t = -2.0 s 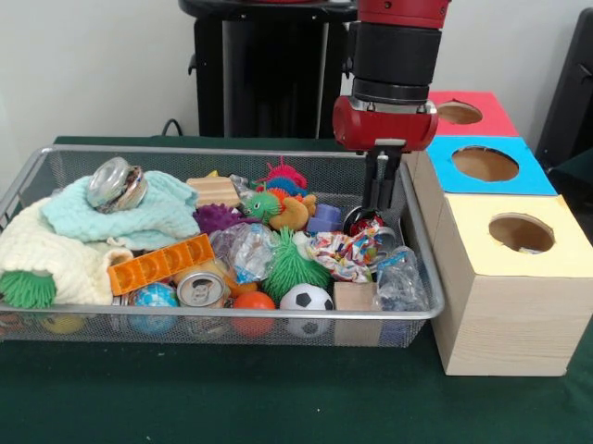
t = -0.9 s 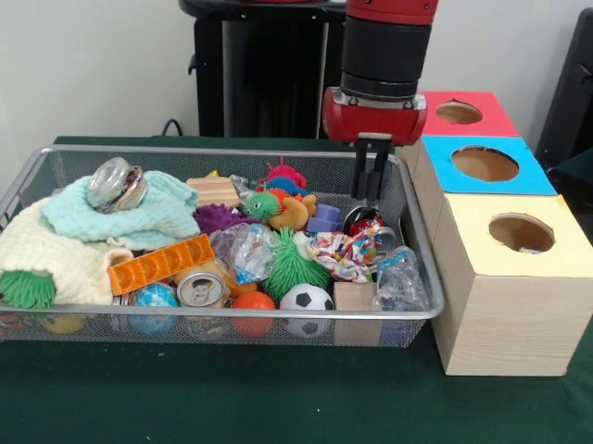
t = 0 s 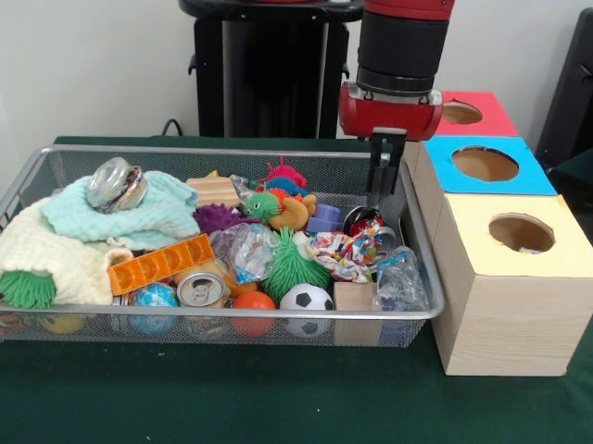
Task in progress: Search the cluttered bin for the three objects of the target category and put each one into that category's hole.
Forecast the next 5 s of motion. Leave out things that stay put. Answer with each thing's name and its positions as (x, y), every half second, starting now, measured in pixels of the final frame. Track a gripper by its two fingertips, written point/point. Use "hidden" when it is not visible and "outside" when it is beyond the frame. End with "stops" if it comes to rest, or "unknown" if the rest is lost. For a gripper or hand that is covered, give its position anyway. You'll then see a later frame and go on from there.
gripper: (376, 188)/(376, 188) (378, 182)/(378, 182) (374, 180)/(374, 180) (382, 185)/(348, 179) (362, 189)/(328, 182) (361, 190)/(327, 184) (360, 195)/(326, 188) (352, 213)/(319, 207) (356, 231)/(322, 226) (364, 236)/(331, 232) (365, 248)/(331, 243)

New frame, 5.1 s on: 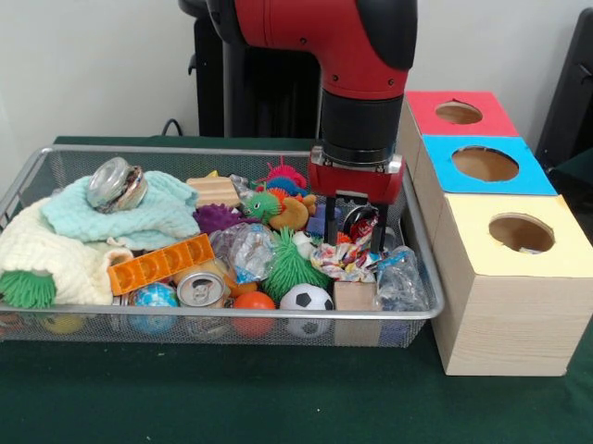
crumpled colorful paper: (346, 261) (339, 265) (338, 265) (342, 262) (345, 270) (346, 275) (351, 271) (356, 261) (373, 236) (394, 203) (419, 189)
crushed clear plastic bottle: (400, 281) (400, 281) (400, 281) (400, 281) (400, 281) (400, 281) (401, 280) (404, 277) (410, 273) (402, 277) (404, 277)
gripper: (364, 251)/(330, 247) (353, 256)/(318, 252) (354, 258)/(320, 254) (356, 268)/(322, 264) (356, 283)/(322, 280) (342, 287)/(341, 287) (347, 287)/(347, 287) (358, 258)/(358, 258) (373, 214)/(373, 214) (399, 182)/(399, 182) (415, 178)/(415, 178)

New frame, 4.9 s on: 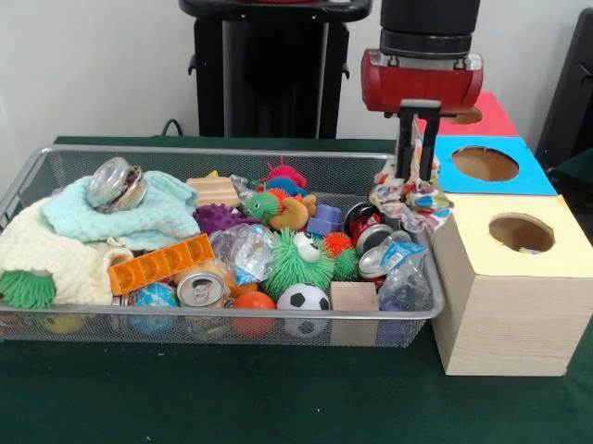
crumpled colorful paper: (411, 192) (435, 182) (479, 164) (511, 169) (512, 186) (516, 203) (526, 223) (528, 234) (528, 245) (523, 257) (518, 263)
gripper: (405, 180)/(405, 180) (424, 172)/(424, 172) (471, 152)/(471, 152) (507, 153)/(507, 153) (507, 175)/(507, 175) (510, 196)/(510, 196) (525, 217)/(525, 217) (534, 236)/(534, 236) (528, 249)/(528, 249) (512, 271)/(512, 271) (504, 278)/(504, 278)

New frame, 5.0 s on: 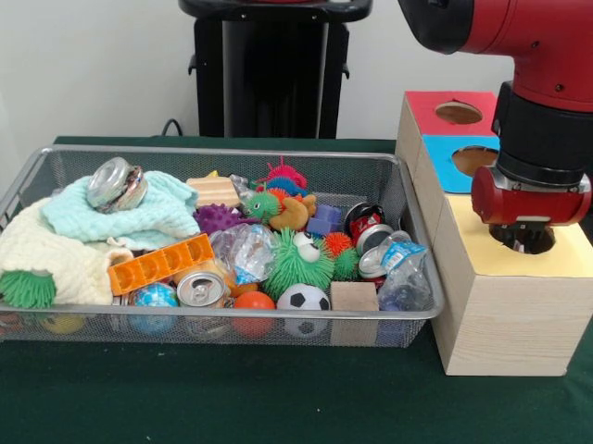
gripper: (503, 278)/(503, 278) (501, 278)/(501, 278) (500, 278)/(500, 278) (500, 278)/(500, 278) (521, 274)/(496, 275) (522, 269)/(495, 269) (524, 258)/(496, 258) (525, 257)/(496, 257) (527, 247)/(498, 247) (529, 199)/(489, 198) (521, 173)/(476, 171)

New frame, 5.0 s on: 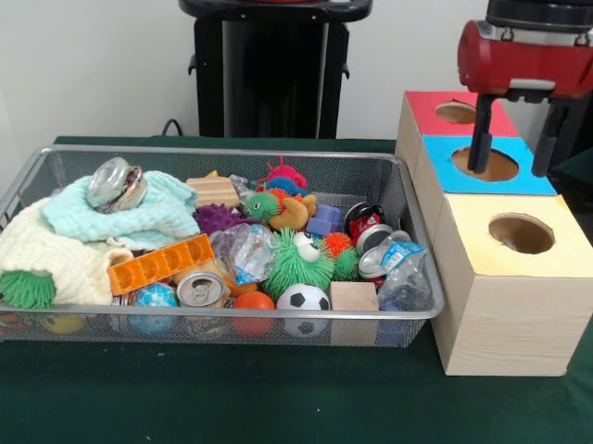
gripper: (527, 178)/(483, 176) (489, 178)/(443, 175) (404, 189)/(361, 184) (363, 193)/(322, 187) (375, 192)/(335, 187) (366, 196)/(327, 192) (331, 202)/(293, 198) (311, 204)/(275, 200) (307, 213)/(272, 209) (306, 243)/(272, 241) (301, 280)/(269, 281)

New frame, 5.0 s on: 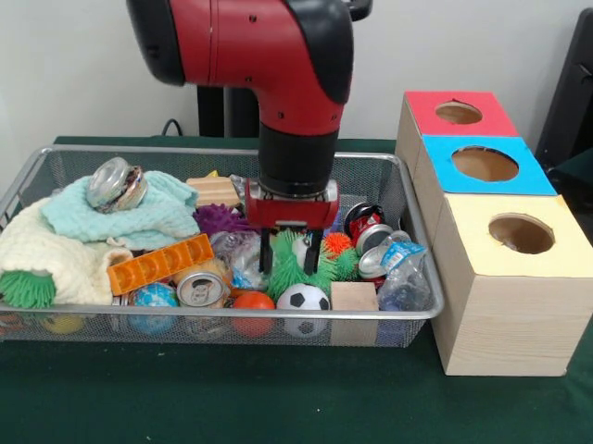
gripper: (300, 276)/(268, 277) (308, 308)/(276, 310) (285, 310)/(285, 310) (295, 291)/(295, 291) (327, 221)/(327, 221) (349, 184)/(340, 185) (383, 175)/(348, 178) (379, 175)/(346, 178) (333, 172)/(302, 172) (311, 181)/(281, 180) (296, 200)/(266, 199)

